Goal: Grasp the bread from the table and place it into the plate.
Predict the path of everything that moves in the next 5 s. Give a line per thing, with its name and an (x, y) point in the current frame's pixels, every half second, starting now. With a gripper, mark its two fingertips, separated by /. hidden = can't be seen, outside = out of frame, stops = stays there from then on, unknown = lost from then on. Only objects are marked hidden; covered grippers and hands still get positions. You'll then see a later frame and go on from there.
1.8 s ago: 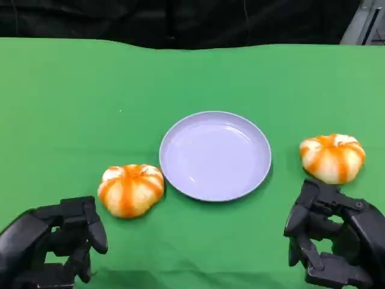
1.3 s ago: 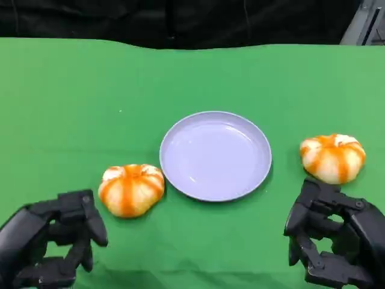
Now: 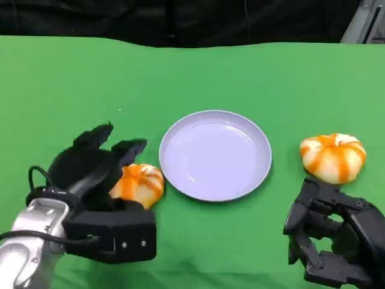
orange-striped bread roll: (131, 190) (131, 190) (131, 190) (131, 190) (132, 189) (134, 189) (137, 188) (141, 186) (124, 180) (110, 161) (119, 140)
left gripper: (142, 207)/(147, 141) (131, 214)/(144, 155) (137, 214)/(152, 159) (139, 214)/(153, 162) (141, 210)/(153, 163) (146, 204)/(156, 165) (152, 198)/(159, 165) (158, 193)/(163, 165) (146, 190)/(147, 172) (137, 175)/(135, 166) (147, 154)/(144, 149)

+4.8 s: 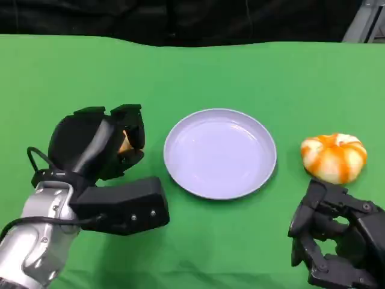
orange-striped bread roll: (114, 141) (125, 139) (150, 129) (185, 116) (193, 121) (189, 135) (197, 155) (200, 165) (202, 172) stops
left gripper: (143, 154)/(140, 148) (152, 153)/(149, 149) (175, 147)/(175, 139) (208, 140)/(213, 125) (215, 146)/(221, 128) (211, 158)/(219, 137) (216, 167)/(231, 130) (216, 171)/(228, 113) (197, 189)/(207, 123) (151, 227)/(159, 174) (106, 265)/(110, 225)
right gripper: (294, 266)/(291, 236) (294, 266)/(291, 237) (294, 266)/(290, 237) (292, 267)/(287, 237) (287, 268)/(283, 239) (286, 269)/(282, 240) (284, 270)/(279, 241) (283, 270)/(278, 241) (283, 269)/(279, 239) (288, 265)/(284, 236) (293, 262)/(289, 232)

